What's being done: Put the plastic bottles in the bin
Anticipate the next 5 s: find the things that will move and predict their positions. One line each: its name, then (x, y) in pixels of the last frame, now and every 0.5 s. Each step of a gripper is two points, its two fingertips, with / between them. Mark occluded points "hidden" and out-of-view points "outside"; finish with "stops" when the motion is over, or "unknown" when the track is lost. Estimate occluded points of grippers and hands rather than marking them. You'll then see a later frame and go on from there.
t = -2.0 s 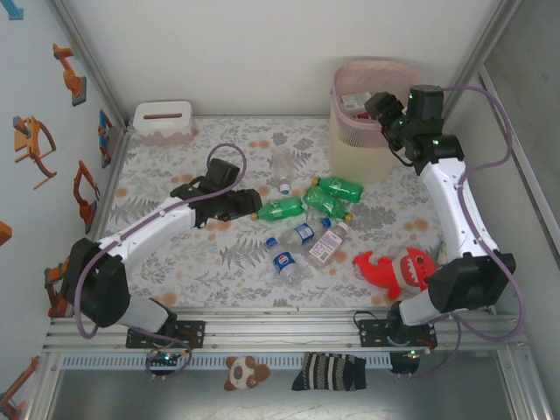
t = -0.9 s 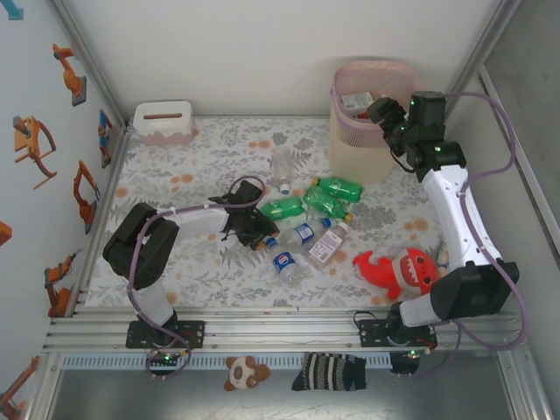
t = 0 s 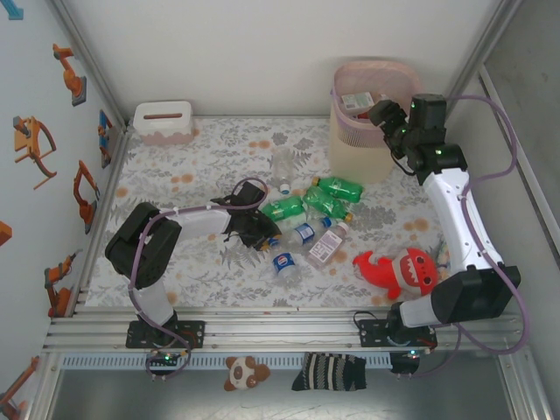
Pepsi bottle with blue cap: (283, 262) (278, 259) (265, 231) (269, 208) (274, 195) (277, 194) (277, 194) (294, 175) (338, 132) (382, 89) (389, 89)
robot's left gripper: (271, 245)/(278, 239) (264, 238)/(271, 234) (252, 196)/(259, 195) (262, 170)/(267, 174) (269, 162)/(271, 170) (270, 163)/(270, 173) (270, 163)/(270, 174) (252, 149)/(260, 179) (236, 150)/(250, 176) (241, 153)/(255, 178) (244, 153)/(258, 176)
robot's right gripper: (373, 111)/(386, 133) (374, 110)/(387, 132) (353, 106)/(366, 117) (324, 137)/(334, 125) (291, 196)/(292, 167) (282, 214)/(276, 186) (278, 213)/(274, 193) (277, 202)/(277, 184) (323, 122)/(334, 111) (373, 84)/(389, 81) (390, 93)/(405, 91)

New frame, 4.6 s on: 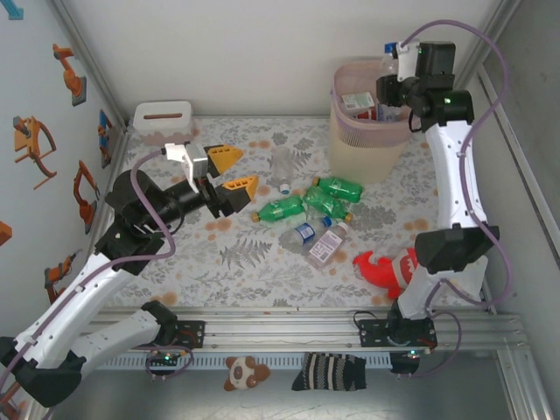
Pepsi bottle with blue cap: (390, 81) (389, 92) (387, 103) (388, 107) stops
clear unlabelled bottle with white cap: (282, 169) (282, 169) (282, 169) (282, 169) (282, 169) (282, 169) (282, 169) (282, 169) (282, 169) (272, 154) (265, 135)
robot's left gripper: (242, 154)/(256, 178) (245, 153)/(259, 176) (245, 154)/(259, 175) (250, 155)/(265, 174) (248, 157)/(266, 168) (245, 165)/(264, 165) (262, 176)/(279, 172) (276, 190)/(291, 188) (278, 195)/(287, 193) (274, 191)/(281, 190) (270, 161)/(277, 160)
robot's right gripper: (381, 83)/(397, 81) (389, 96)/(404, 93) (385, 108)/(408, 103) (389, 99)/(414, 95) (385, 101)/(410, 99) (391, 110)/(416, 109) (395, 121)/(421, 119) (395, 123)/(421, 121) (393, 123)/(420, 121) (389, 123)/(414, 121) (367, 123)/(388, 123)

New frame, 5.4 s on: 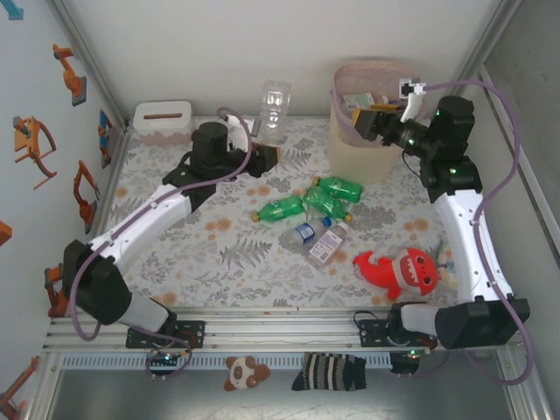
clear unlabelled bottle with white cap: (274, 114) (282, 110) (291, 121) (301, 117) (321, 97) (341, 77) (361, 73) (373, 93) (366, 96) (364, 97) (362, 101)
robot's left gripper: (273, 151)/(280, 153) (286, 150)/(288, 157) (294, 167)/(294, 175) (296, 169)/(294, 178) (297, 166)/(294, 179) (278, 166)/(279, 187) stops
robot's right gripper: (353, 112)/(367, 109) (311, 128)/(318, 110) (296, 132)/(296, 102) (292, 141)/(288, 117) (292, 138)/(289, 118) (318, 91)/(324, 75) (361, 54)/(374, 55) (381, 68)/(389, 81) (378, 73)/(378, 91) (389, 70)/(388, 96) (387, 46)/(392, 71)

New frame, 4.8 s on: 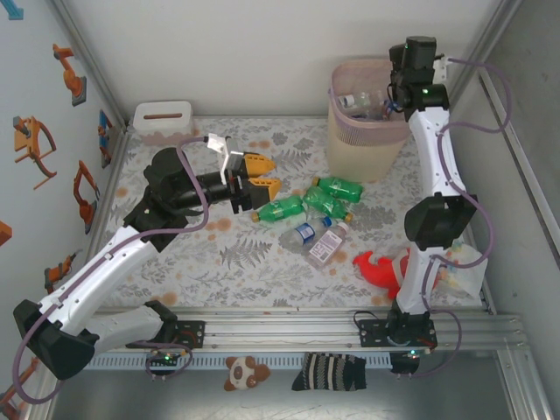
green bottle with yellow cap: (280, 209) (280, 209) (280, 209) (280, 209) (280, 209) (280, 209) (280, 209) (280, 209) (279, 201) (283, 176) (292, 153)
robot's left gripper: (274, 167)/(280, 184) (274, 167)/(280, 184) (273, 170)/(280, 185) (262, 178)/(274, 190) (256, 188)/(267, 198) (244, 210)/(252, 223) (250, 218)/(256, 231) (253, 221)/(255, 227) (251, 222)/(254, 228) (258, 202)/(262, 208) (281, 182)/(284, 187)
robot's right gripper: (397, 53)/(399, 80) (371, 53)/(376, 75) (369, 60)/(375, 82) (379, 50)/(389, 71) (391, 76)/(409, 93) (401, 106)/(423, 121) (399, 115)/(421, 129) (398, 116)/(419, 131) (396, 115)/(417, 129) (368, 112)/(383, 119) (340, 117)/(352, 120)

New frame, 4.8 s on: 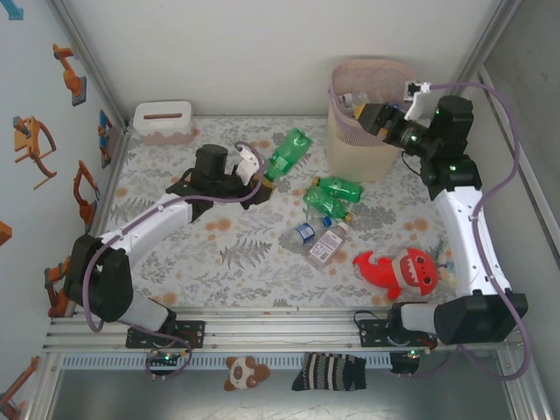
green bottle with yellow cap: (288, 155) (298, 150) (308, 144) (319, 134) (338, 116) (387, 81) (403, 95) (393, 108) (388, 113) stops
robot's left gripper: (271, 185)/(275, 190) (293, 179)/(296, 185) (297, 180)/(299, 186) (297, 179)/(300, 186) (284, 170)/(291, 185) (275, 176)/(283, 191) (273, 178)/(281, 192) stops
robot's right gripper: (355, 110)/(367, 116) (319, 124)/(334, 123) (305, 130)/(318, 128) (306, 128)/(316, 126) (337, 91)/(353, 91) (383, 55)/(404, 58) (394, 71)/(417, 70) (387, 96)/(407, 95) (383, 101)/(402, 102) (378, 94)/(402, 100) (387, 91)/(398, 95)

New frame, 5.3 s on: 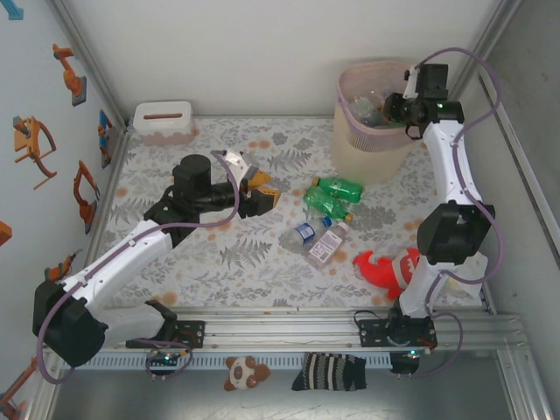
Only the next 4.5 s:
water bottle with blue label: (304, 234) (304, 234) (304, 234) (304, 234) (304, 232) (300, 230) (299, 216) (307, 184) (309, 179) (308, 178)
robot's left gripper: (271, 181)/(279, 195) (272, 183)/(281, 196) (285, 192)/(295, 204) (290, 223)/(302, 240) (289, 229)/(301, 246) (285, 235)/(293, 247) (280, 216)/(289, 227) (294, 197)/(303, 208) (297, 190)/(305, 201) (294, 188)/(306, 201)
robot's right gripper: (387, 106)/(395, 108) (397, 99)/(407, 102) (406, 101)/(417, 103) (408, 117)/(420, 120) (408, 120)/(420, 123) (408, 121)/(420, 124) (390, 124)/(401, 128) (336, 141)/(349, 144) (317, 152)/(327, 153) (319, 150)/(326, 152)

